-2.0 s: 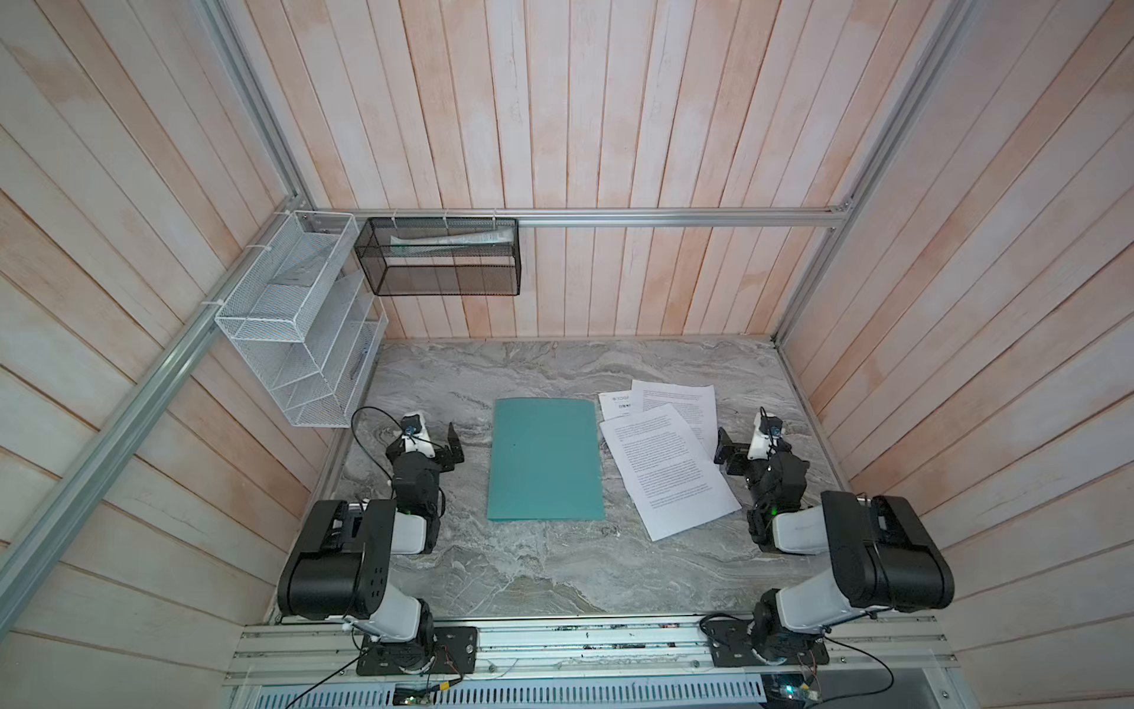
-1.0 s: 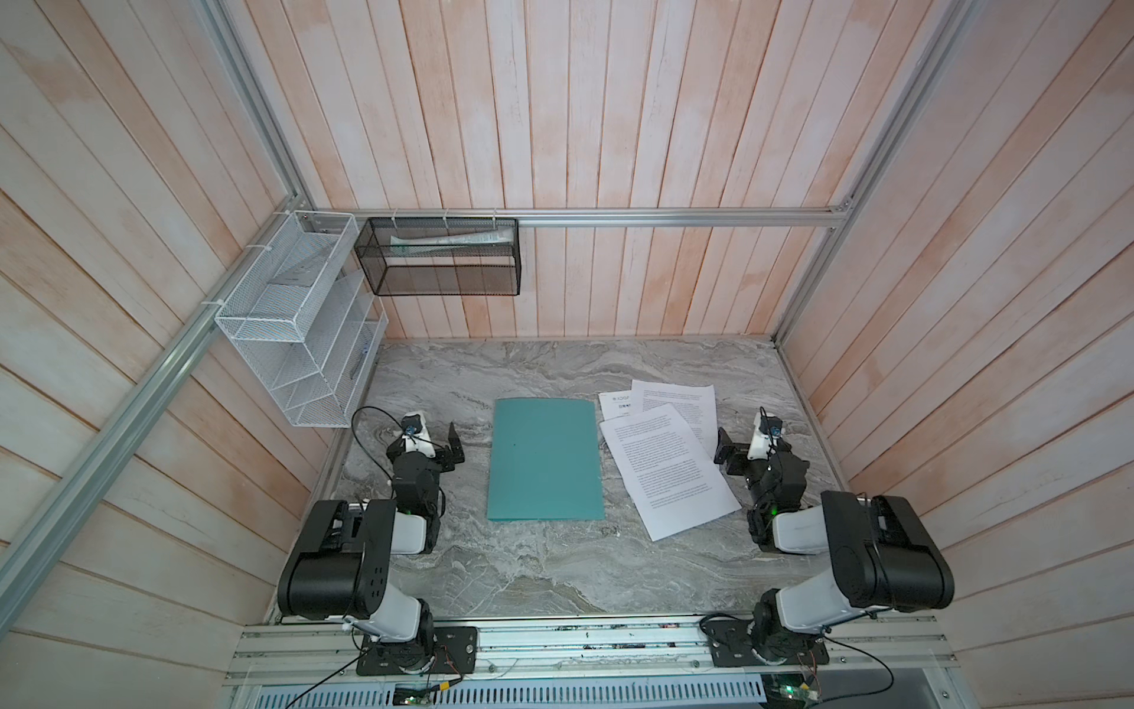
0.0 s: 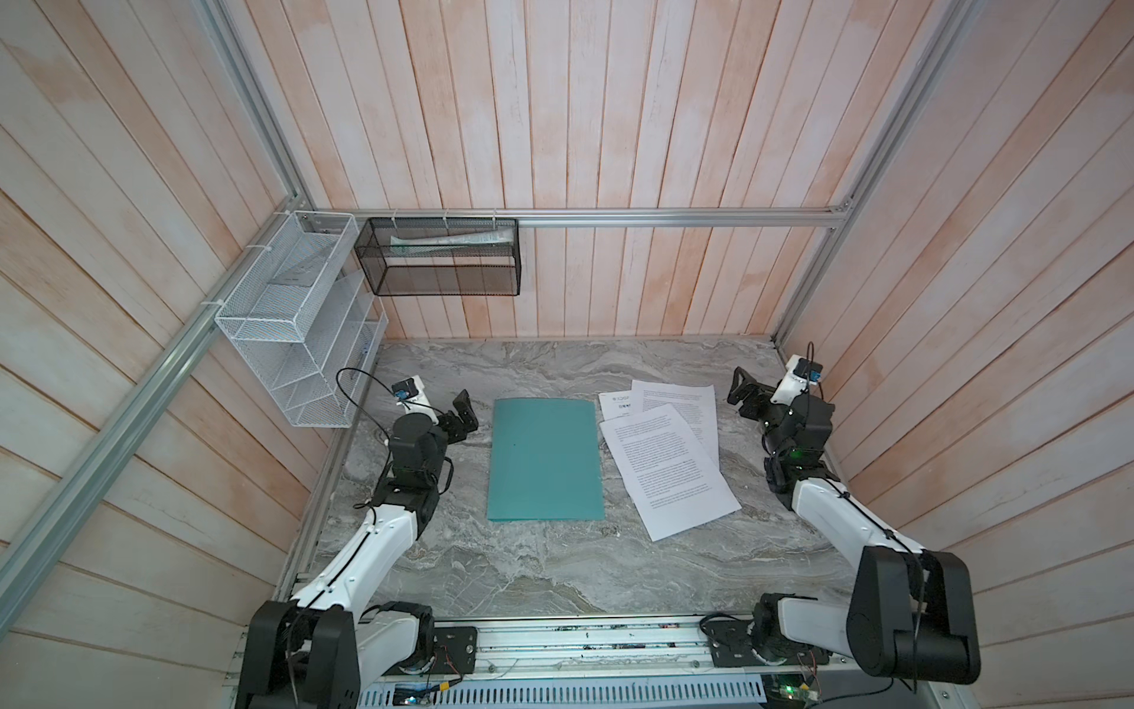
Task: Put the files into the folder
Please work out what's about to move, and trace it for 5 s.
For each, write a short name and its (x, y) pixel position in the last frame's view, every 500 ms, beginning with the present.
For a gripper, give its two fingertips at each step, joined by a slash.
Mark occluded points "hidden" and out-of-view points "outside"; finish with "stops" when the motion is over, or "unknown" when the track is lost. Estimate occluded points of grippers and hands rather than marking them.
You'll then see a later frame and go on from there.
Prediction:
robot's left gripper: (425, 407)/(466, 393) (483, 493)/(512, 472) (492, 523)/(513, 496) (495, 526)/(512, 498) (500, 522)/(516, 495) (496, 517)/(511, 491) (499, 511)/(516, 486) (511, 501)/(525, 481) (525, 479)/(530, 470) (524, 470)/(524, 470) (514, 474)/(514, 474)
robot's right gripper: (739, 369)/(777, 381) (627, 421)/(647, 426) (604, 434)/(616, 443) (602, 436)/(613, 445) (600, 434)/(610, 443) (576, 379)/(593, 380) (560, 384)/(574, 384) (558, 396)/(570, 396) (558, 404)/(568, 403) (567, 402)/(579, 407) (587, 440)/(593, 449)

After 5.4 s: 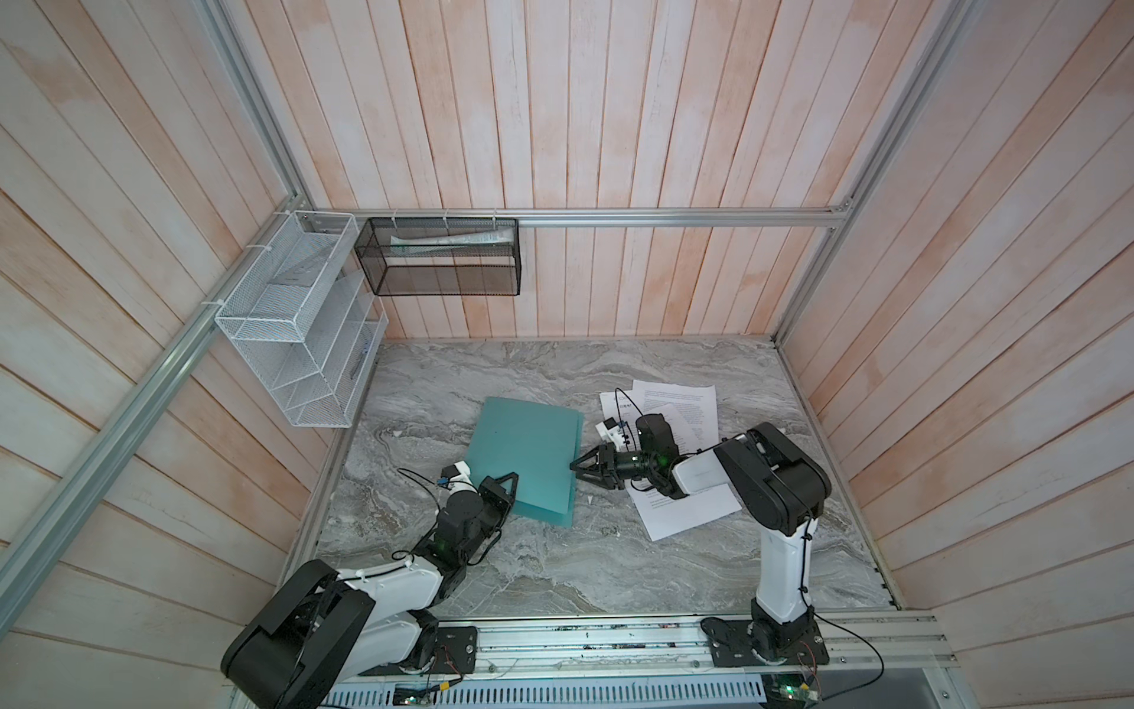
teal folder: (523, 459) (521, 459) (519, 454) (528, 450) (527, 449) (527, 448) (531, 446) (540, 445) (559, 444) (577, 442) (571, 445)
white printed sheet: (668, 470) (668, 470) (668, 470) (668, 470) (668, 470) (668, 470) (668, 470) (668, 470) (670, 468) (686, 455) (691, 454)
white printed sheet: (652, 441) (652, 441) (652, 441) (652, 441) (652, 441) (652, 441) (652, 441) (652, 441) (654, 440) (669, 429) (673, 427)
robot's left gripper: (515, 476)/(515, 475) (517, 478)/(517, 477) (508, 485)/(540, 463) (501, 510)/(539, 494) (516, 483)/(564, 481) (526, 472)/(567, 477) (541, 472)/(549, 473) (547, 470)/(547, 470) (542, 462)/(542, 462) (520, 452)/(521, 452) (470, 447)/(501, 443)
robot's right gripper: (571, 466)/(576, 474) (558, 460)/(558, 460) (555, 451)/(555, 451) (555, 447)/(555, 447) (552, 444)/(552, 444) (549, 443)/(549, 443) (548, 443)/(548, 443) (554, 428)/(557, 436) (589, 394)/(590, 407) (555, 423)/(559, 431) (520, 442)/(525, 448)

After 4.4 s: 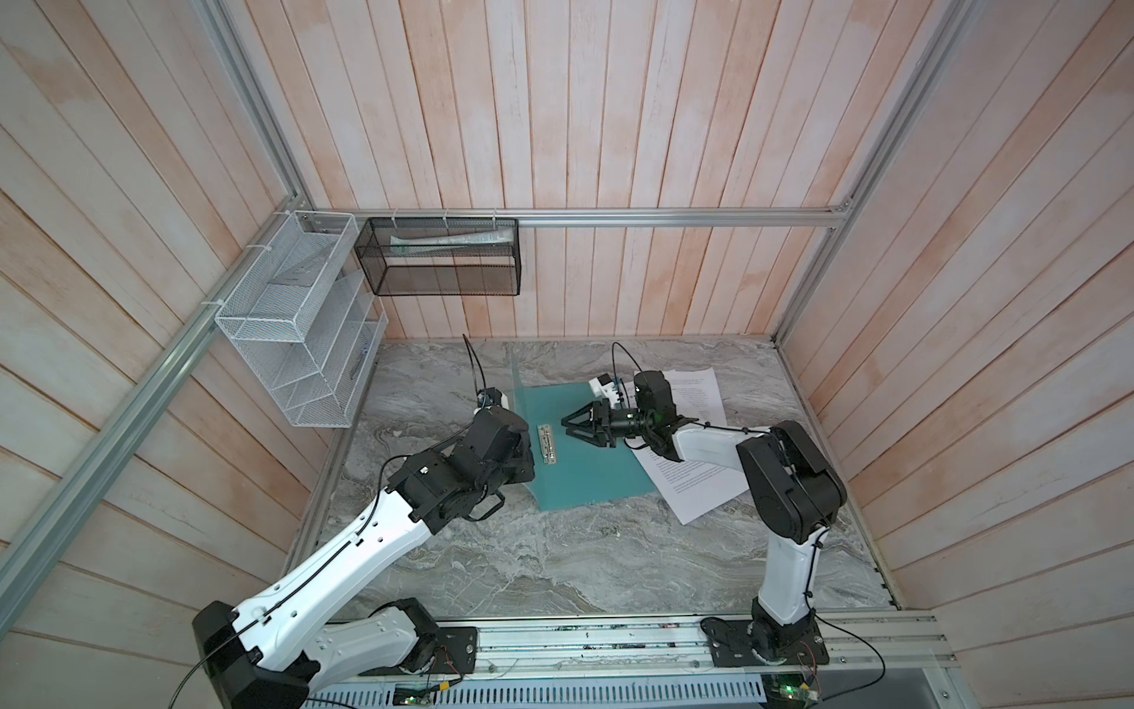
teal folder: (578, 441) (572, 445) (563, 449) (555, 453) (546, 457) stops
robot's left gripper: (520, 450)/(520, 450) (489, 449)/(505, 447) (432, 421)/(475, 412) (501, 446)/(537, 440) (536, 443)/(556, 441) (545, 446)/(557, 446) (548, 450)/(555, 450) (530, 455)/(559, 456) (603, 404)/(636, 407) (626, 437)/(654, 439) (627, 442)/(654, 444)
robot's right gripper: (562, 422)/(566, 430) (523, 440)/(528, 446) (524, 436)/(530, 442) (609, 390)/(620, 394) (620, 410)/(629, 413) (637, 409)/(645, 413) (642, 417)/(650, 421) (650, 419)/(664, 426) (756, 406)/(777, 417) (735, 436)/(753, 445) (726, 445)/(741, 453)

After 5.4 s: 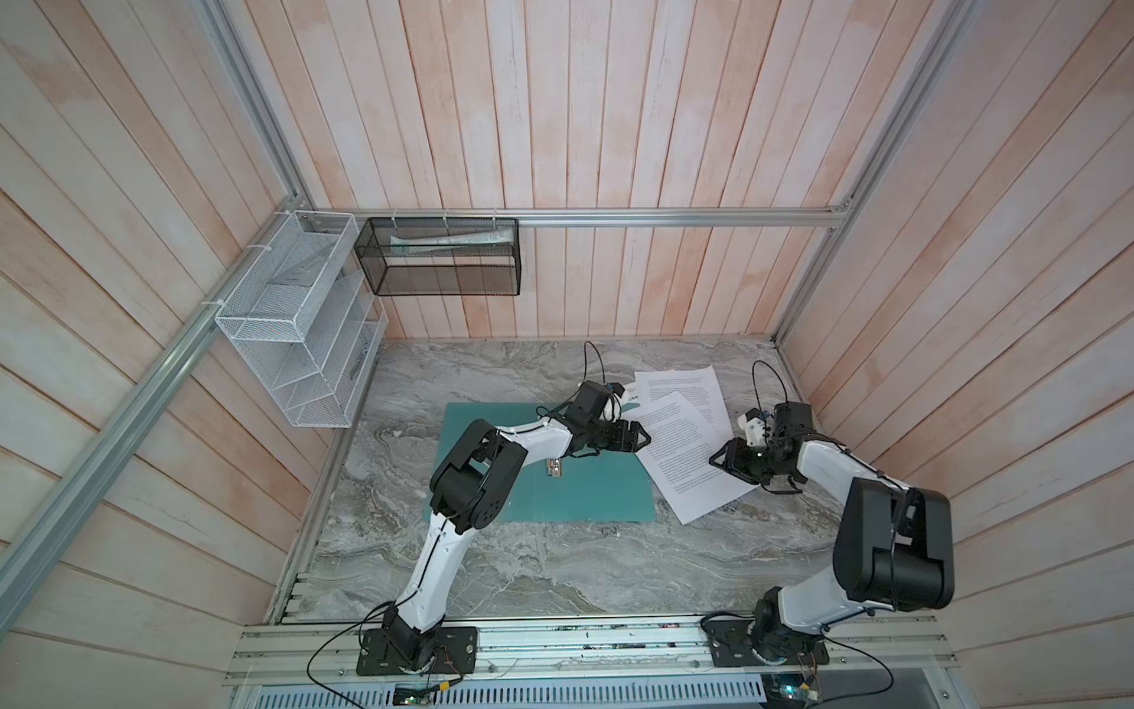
white printed sheet: (687, 456) (687, 456) (686, 456) (679, 457) (671, 457) (669, 456) (657, 450) (627, 435) (593, 418) (560, 400) (549, 412)
robot's left gripper: (624, 438)/(649, 440) (623, 437)/(648, 440) (623, 437)/(647, 440) (619, 435)/(644, 438) (612, 431)/(635, 432) (611, 430)/(634, 432) (603, 433)/(626, 433) (582, 411)/(612, 410) (514, 432)/(547, 426) (476, 450)/(507, 436) (435, 464)/(461, 440)
robot's right gripper: (712, 460)/(724, 467) (713, 418)/(725, 420) (712, 438)/(724, 439) (708, 437)/(715, 439) (699, 440)/(703, 443) (688, 445)/(690, 447) (675, 434)/(675, 434) (654, 434)/(654, 434) (614, 409)/(614, 409) (583, 375)/(583, 375) (566, 397)/(566, 397)

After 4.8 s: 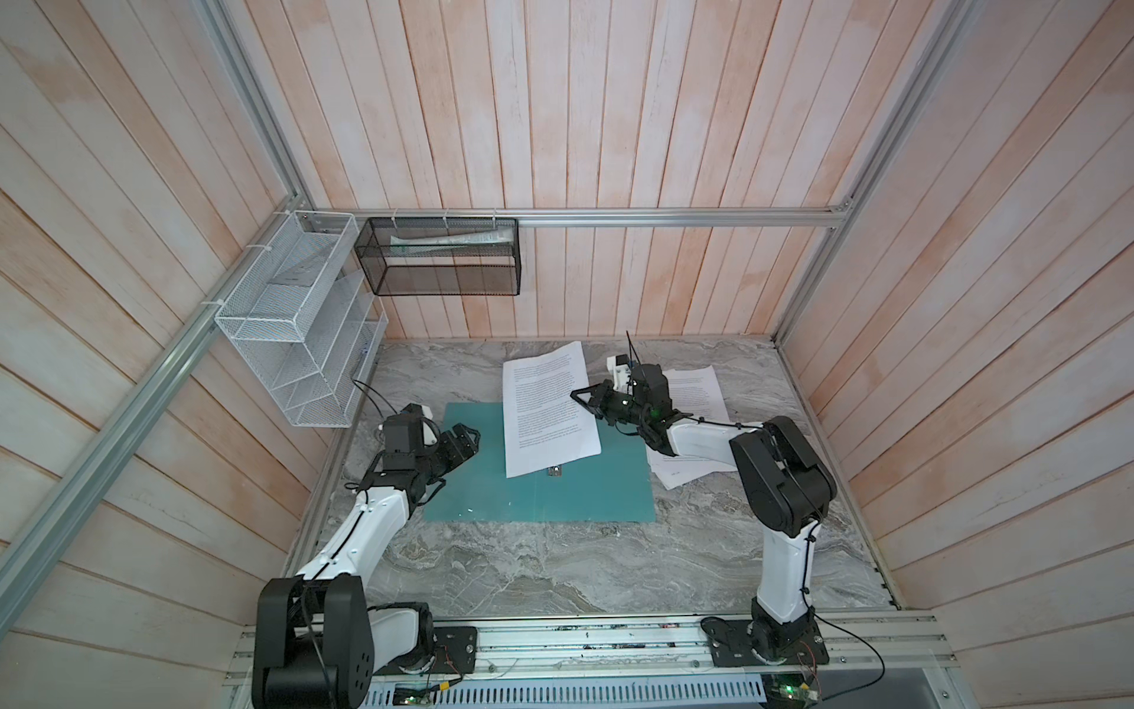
white printed sheet: (547, 409) (551, 417) (547, 417) (540, 422) (535, 427) (519, 436) (513, 442) (507, 447) (501, 449) (496, 452) (492, 457)
robot's left gripper: (450, 455)/(478, 434) (436, 478)/(462, 454) (424, 484)/(452, 460) (433, 481)/(460, 457) stops
robot's right gripper: (571, 393)/(571, 393) (571, 402)/(572, 402) (567, 404)/(567, 404) (563, 411)/(563, 411) (555, 417)/(555, 417) (541, 423)/(541, 423) (538, 422)/(538, 422) (534, 434)/(534, 434) (529, 436)/(529, 436) (524, 442)/(524, 442) (520, 447)/(520, 447)

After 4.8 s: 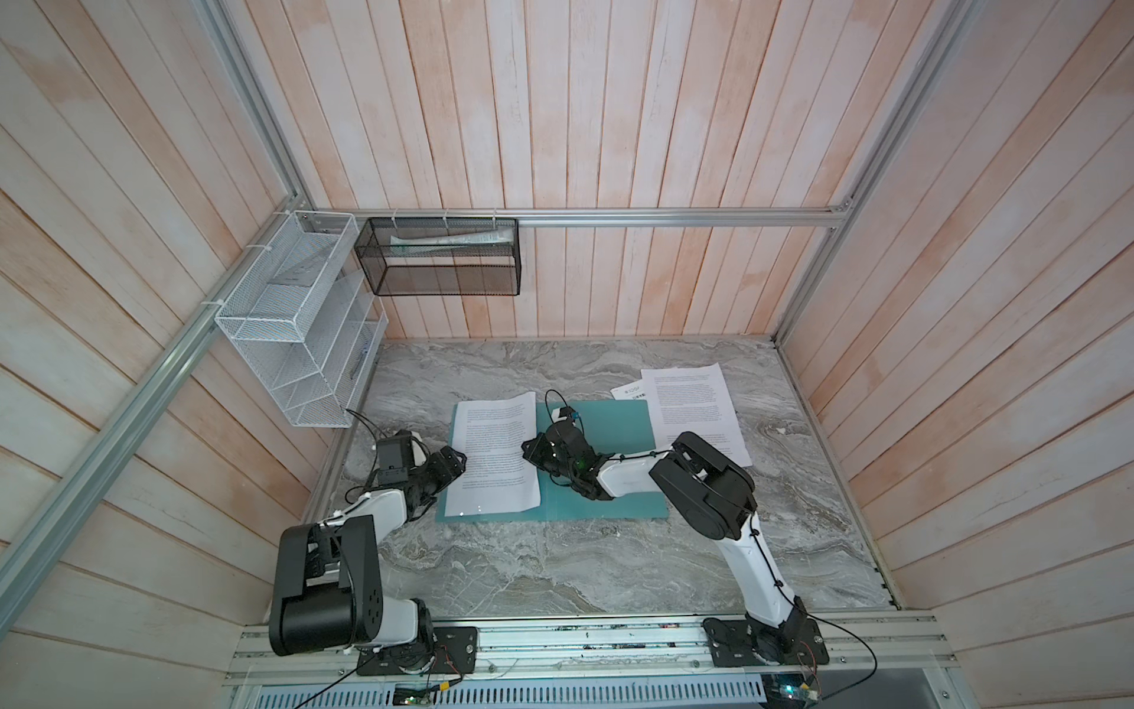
robot's left gripper: (441, 479)/(465, 458) (441, 478)/(465, 457) (441, 478)/(465, 457) (441, 478)/(465, 457) (437, 486)/(463, 464) (449, 462)/(481, 443) (484, 462)/(518, 449) (492, 489)/(522, 476) (497, 497)/(524, 485) stops
robot's right gripper: (522, 444)/(522, 444) (520, 452)/(520, 452) (516, 455)/(516, 455) (509, 436)/(529, 446) (553, 424)/(590, 431) (581, 424)/(615, 429) (583, 425)/(610, 428) (575, 441)/(585, 443) (566, 461)/(569, 461) (560, 466)/(563, 467) (559, 469)/(562, 470)

